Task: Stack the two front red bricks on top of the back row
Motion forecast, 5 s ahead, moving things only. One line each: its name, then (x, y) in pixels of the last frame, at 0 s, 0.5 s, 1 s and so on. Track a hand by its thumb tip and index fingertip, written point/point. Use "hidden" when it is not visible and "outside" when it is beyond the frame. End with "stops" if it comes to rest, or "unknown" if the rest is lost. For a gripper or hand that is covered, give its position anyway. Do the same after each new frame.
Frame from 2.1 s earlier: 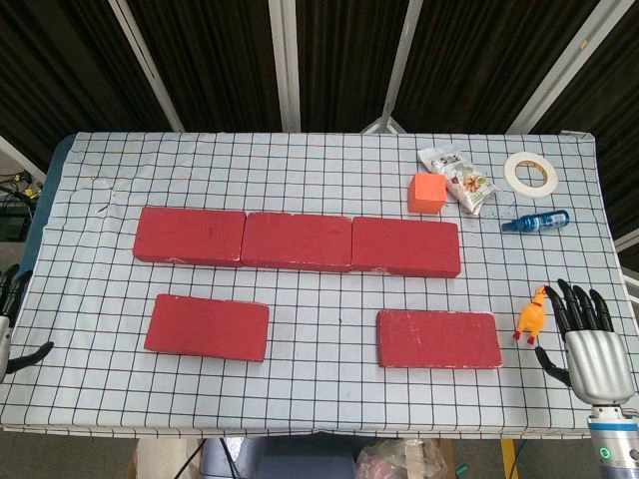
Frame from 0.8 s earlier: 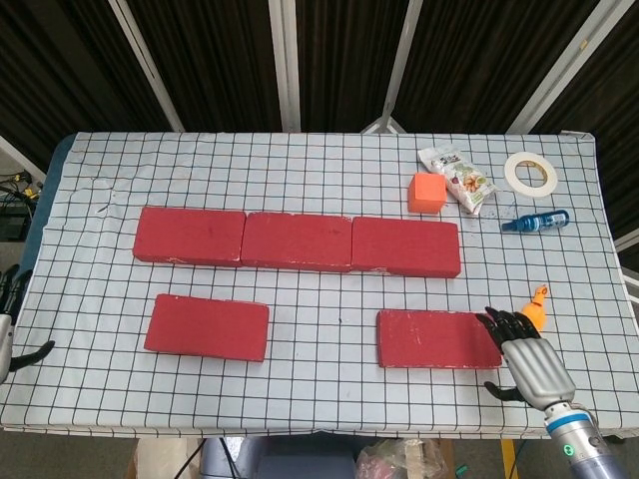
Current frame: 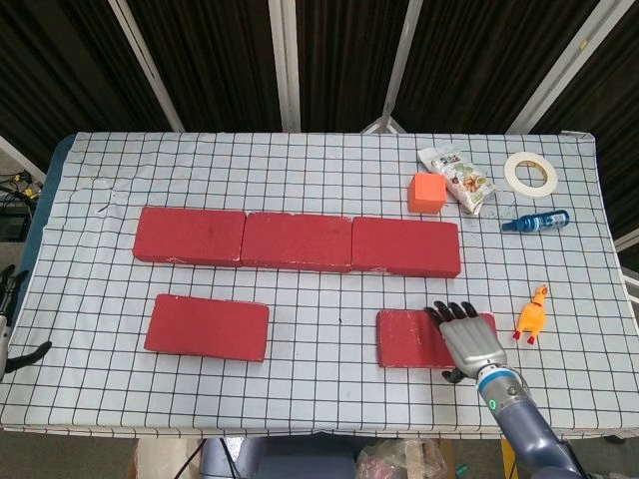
red brick: (438, 339) (438, 339) (438, 339) (438, 339) (438, 339) (437, 334) (432, 319) (408, 281) (362, 241) (337, 235) (326, 238)
left robot hand: (50, 343)/(27, 271) (48, 342)/(24, 270) (47, 342)/(22, 269) (49, 342)/(25, 270) (48, 342)/(24, 270) (48, 342)/(24, 271) (45, 342)/(21, 272) (40, 341)/(14, 271) (34, 336)/(5, 268) (36, 333)/(8, 265) (31, 331)/(1, 264)
right robot hand: (443, 373)/(426, 308) (432, 370)/(416, 306) (434, 370)/(419, 307) (435, 371)/(420, 308) (434, 370)/(418, 307) (432, 364)/(416, 301) (427, 349)/(412, 284) (400, 312)/(387, 246) (349, 269)/(340, 205) (326, 260)/(318, 200) (313, 265)/(305, 204)

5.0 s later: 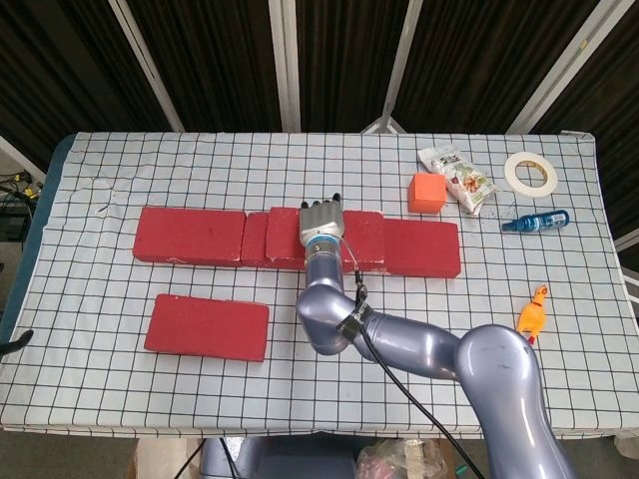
left robot hand: (31, 331)/(1, 264) (28, 331)/(0, 264) (25, 332)/(0, 265) (24, 332)/(0, 265) (24, 332)/(0, 265) (27, 332)/(1, 265) (38, 332)/(8, 262) (61, 345)/(40, 274) (85, 353)/(68, 281) (109, 357)/(103, 284) (131, 354)/(140, 282)
right robot hand: (313, 265)/(305, 204) (310, 260)/(303, 200) (315, 261)/(307, 200) (315, 262)/(306, 201) (314, 262)/(305, 200) (317, 264)/(302, 198) (336, 273)/(312, 207) (449, 294)/(452, 221) (504, 337)/(517, 267) (528, 355)/(550, 289) (532, 360)/(553, 294)

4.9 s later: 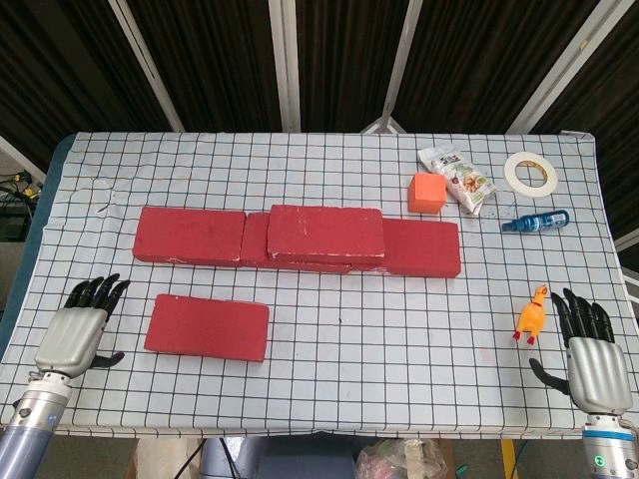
red brick: (208, 327) (208, 327) (208, 327) (208, 327) (208, 327) (209, 326) (209, 325) (209, 324) (212, 317) (208, 291) (205, 255)
left robot hand: (123, 354)/(129, 281) (164, 351)/(183, 283) (184, 358)/(203, 293) (186, 354)/(207, 290) (191, 356)/(211, 292) (193, 355)/(214, 292) (195, 354)/(216, 293) (196, 351)/(216, 293) (198, 345)/(217, 286) (195, 320)/(216, 257) (191, 284)/(213, 221)
right robot hand: (531, 360)/(552, 293) (533, 360)/(555, 294) (535, 359)/(558, 294) (534, 358)/(557, 293) (535, 357)/(558, 292) (537, 357)/(560, 292) (538, 357)/(562, 292) (538, 356)/(562, 291) (538, 355)/(564, 291) (541, 354)/(568, 290) (543, 351)/(570, 288)

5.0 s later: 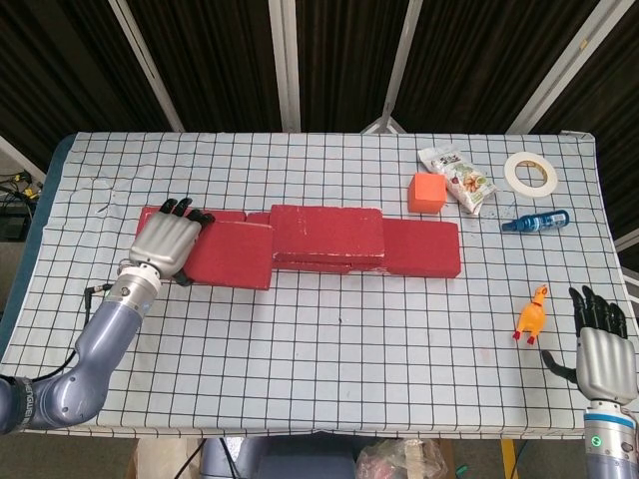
red brick: (205, 252) (200, 225) (192, 211) (193, 216) (196, 221) (202, 224) (207, 227) (211, 227) (214, 229) stops
left robot hand: (191, 281)/(213, 219) (185, 252)/(203, 190) (176, 237)/(194, 177) (179, 238)/(198, 182) (182, 242)/(201, 188) (187, 244)/(207, 191) (194, 247)/(213, 194) (198, 247)/(217, 195) (201, 247)/(221, 197) stops
right robot hand: (543, 351)/(570, 288) (547, 349)/(575, 287) (559, 345)/(592, 285) (563, 344)/(597, 284) stops

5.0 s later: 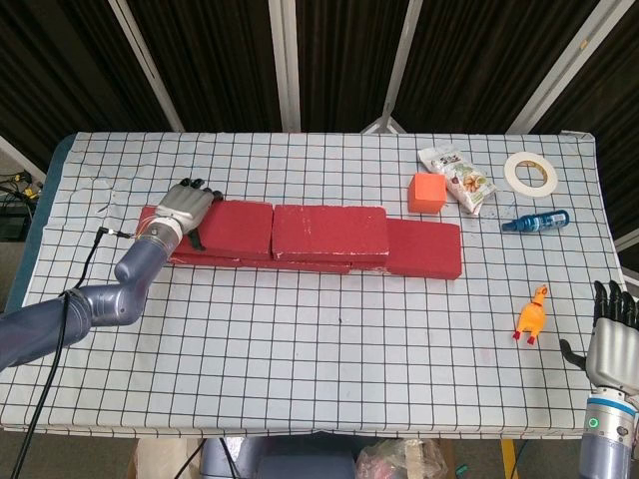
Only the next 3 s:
left robot hand: (204, 249)/(222, 198) (203, 249)/(224, 199) (206, 251)/(224, 200) (207, 252)/(224, 200) (209, 252)/(226, 197) (207, 250)/(223, 191) (194, 262)/(212, 196)
right robot hand: (562, 340)/(597, 281) (561, 340)/(596, 281) (561, 340)/(596, 281) (561, 340)/(595, 281) (561, 340)/(595, 281) (560, 340)/(593, 281) (552, 340)/(583, 280)

